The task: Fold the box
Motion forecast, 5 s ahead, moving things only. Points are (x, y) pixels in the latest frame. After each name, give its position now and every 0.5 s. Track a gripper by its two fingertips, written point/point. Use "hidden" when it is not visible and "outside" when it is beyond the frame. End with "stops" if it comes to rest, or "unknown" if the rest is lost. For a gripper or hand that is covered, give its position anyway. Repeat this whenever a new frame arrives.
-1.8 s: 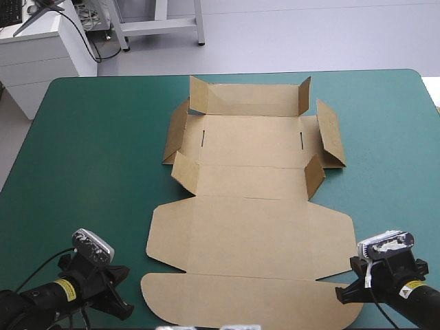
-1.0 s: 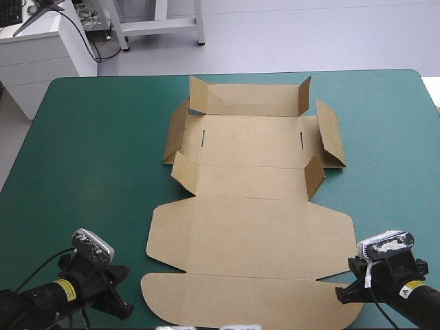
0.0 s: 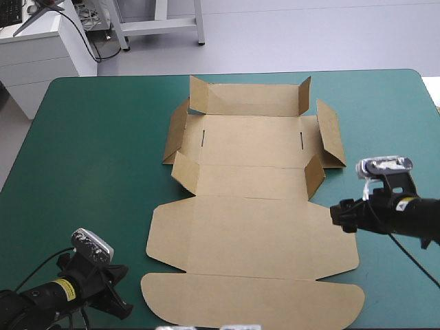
brown cardboard box: (253, 208) (253, 208) (253, 208) (254, 208) (265, 203) (269, 201) (249, 210) (232, 217) (231, 220) (234, 224) (234, 224)
left gripper: (118, 279)/(120, 283) (118, 279)/(120, 283) (118, 279)/(120, 283) (118, 279)/(120, 283) (117, 274)/(120, 278) (116, 270)/(119, 274) (116, 268)/(119, 273) (116, 268)/(119, 272) (116, 268)/(119, 272) (116, 268)/(119, 272) (112, 244)/(115, 248)
right gripper: (335, 217)/(373, 211) (317, 187)/(351, 185) (307, 170)/(333, 170) (311, 173)/(320, 171) (312, 160)/(318, 158) (303, 147)/(305, 143) (265, 144)/(265, 140) (235, 149)/(234, 145) (228, 153)/(230, 143) (225, 155)/(232, 131) (287, 133)/(309, 115)

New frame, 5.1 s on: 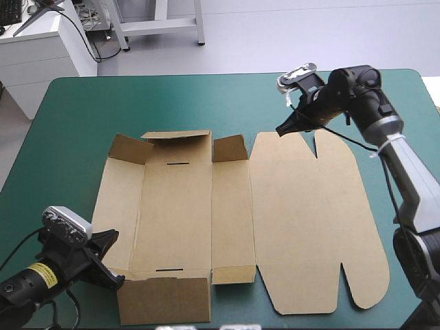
brown cardboard box: (234, 224) (234, 224) (234, 224) (234, 224) (234, 224) (234, 224) (234, 224) (234, 224) (235, 223) (234, 220) (234, 213)
left gripper: (111, 240)/(114, 244) (122, 194)/(125, 199) (125, 175)/(128, 178) (81, 178)/(85, 180) (48, 187)/(71, 183) (55, 205)/(99, 192) (84, 231)/(119, 215) (101, 241)/(136, 228) (120, 239)/(132, 234) (123, 229)/(127, 227) (122, 202)/(126, 201)
right gripper: (297, 129)/(322, 112) (318, 156)/(348, 148) (343, 223)/(378, 207) (351, 233)/(388, 221) (354, 239)/(393, 229) (353, 238)/(392, 228) (353, 237)/(391, 227) stops

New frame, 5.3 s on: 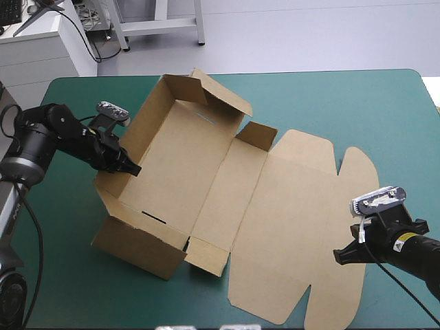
brown cardboard box: (238, 204) (246, 209) (254, 215) (255, 219) (255, 224) (254, 228) (252, 229) (249, 230) stops
left gripper: (124, 163)/(128, 165) (158, 136)/(160, 139) (184, 133)/(186, 137) (193, 139)/(195, 143) (199, 147)/(200, 151) (204, 155)/(205, 159) (202, 157)/(203, 161) (199, 158)/(200, 162) (197, 159)/(197, 163) stops
right gripper: (352, 233)/(390, 223) (356, 218)/(394, 208) (356, 215)/(395, 205) (356, 214)/(395, 204) (356, 214)/(395, 204) (356, 213)/(395, 203) (347, 185)/(385, 176) (335, 151)/(373, 143) (323, 117)/(361, 110) (319, 119)/(354, 116) (317, 131)/(349, 132)

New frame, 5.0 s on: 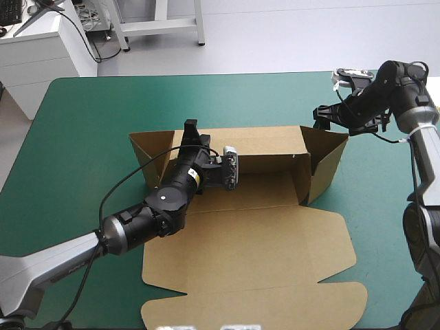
brown cardboard box: (246, 230) (245, 230) (244, 230) (243, 230) (241, 231) (238, 231) (240, 229) (248, 226) (270, 220) stops
left gripper: (195, 158)/(196, 162) (195, 158)/(196, 162) (195, 158)/(196, 162) (195, 158)/(196, 162) (193, 158)/(194, 162) (192, 158)/(192, 162) (200, 158)/(201, 162) (209, 153)/(211, 165) (214, 122)/(220, 175) (237, 148)/(241, 192) (212, 143)/(218, 193)
right gripper: (317, 131)/(350, 131) (323, 148)/(330, 147) (315, 164)/(321, 162) (307, 181)/(311, 178) (295, 175)/(299, 172) (283, 169)/(286, 166) (282, 163)/(296, 153) (288, 156)/(309, 143) (313, 151)/(317, 148) stops

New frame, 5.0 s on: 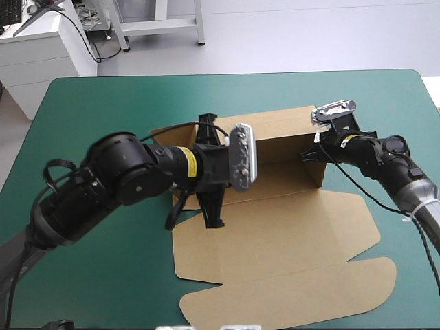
brown cardboard box: (270, 220) (269, 221) (267, 229) (267, 228) (270, 216) (260, 215) (258, 214) (258, 214) (258, 214) (265, 220) (282, 221)
left gripper: (212, 143)/(218, 193) (138, 121)/(140, 130) (89, 147)/(91, 153) (85, 148)/(87, 153) stops
right gripper: (313, 151)/(318, 148) (314, 151)/(318, 149) (320, 158)/(324, 157) (315, 152)/(319, 150) (309, 130)/(314, 129) (301, 137)/(316, 133) (310, 138)/(333, 133) (304, 145)/(330, 141) (296, 154)/(321, 150) (304, 152)/(311, 150) (315, 139)/(320, 137)

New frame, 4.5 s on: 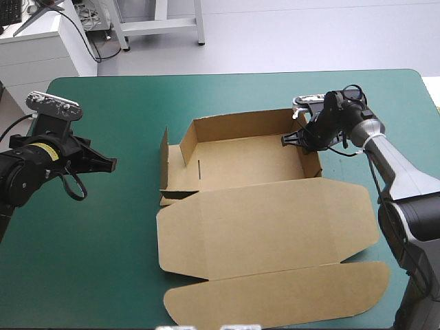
brown cardboard box: (266, 221) (283, 221) (289, 196) (294, 174) (290, 172) (285, 170) (281, 167) (282, 165) (288, 163) (291, 160) (284, 149)
left gripper: (85, 146)/(87, 152) (85, 148)/(87, 154) (91, 155)/(94, 161) (100, 160)/(103, 165) (124, 151)/(127, 156) (149, 141)/(151, 146) (170, 133)/(172, 138) (174, 127)/(176, 131) (184, 120)/(187, 127) (195, 120)/(200, 129) (210, 110)/(215, 115)
right gripper: (305, 151)/(310, 150) (316, 138)/(321, 136) (352, 125)/(357, 123) (381, 114)/(386, 112) (371, 110)/(375, 108) (360, 107)/(365, 105) (351, 104)/(356, 102) (353, 104)/(357, 102) (354, 102)/(359, 99) (355, 99)/(360, 97) (348, 92)/(353, 91)

